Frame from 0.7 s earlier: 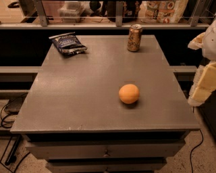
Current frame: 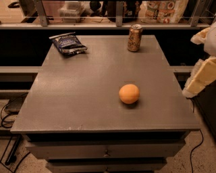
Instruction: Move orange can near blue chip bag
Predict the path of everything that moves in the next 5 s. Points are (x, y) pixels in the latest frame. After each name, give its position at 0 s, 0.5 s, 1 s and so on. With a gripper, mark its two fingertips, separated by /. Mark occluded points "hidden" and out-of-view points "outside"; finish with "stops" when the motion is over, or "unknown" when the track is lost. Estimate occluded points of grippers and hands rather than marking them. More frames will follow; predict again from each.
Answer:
robot gripper: (186, 94)/(192, 40) (181, 85)/(194, 34) (176, 75)/(195, 27) (167, 66)/(191, 21) (151, 57)/(177, 18) (138, 49)/(163, 18) (131, 46)/(155, 20) (126, 43)/(148, 22) (124, 41)/(144, 24) (124, 38)/(137, 27) (124, 35)/(130, 28)

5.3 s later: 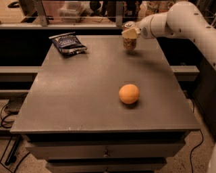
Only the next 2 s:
orange can: (130, 36) (115, 35) (103, 37) (92, 40) (81, 44)
robot gripper: (123, 34)/(128, 27) (108, 34)/(113, 26) (96, 35)/(100, 28) (85, 39)/(90, 31) (75, 42)/(79, 34)

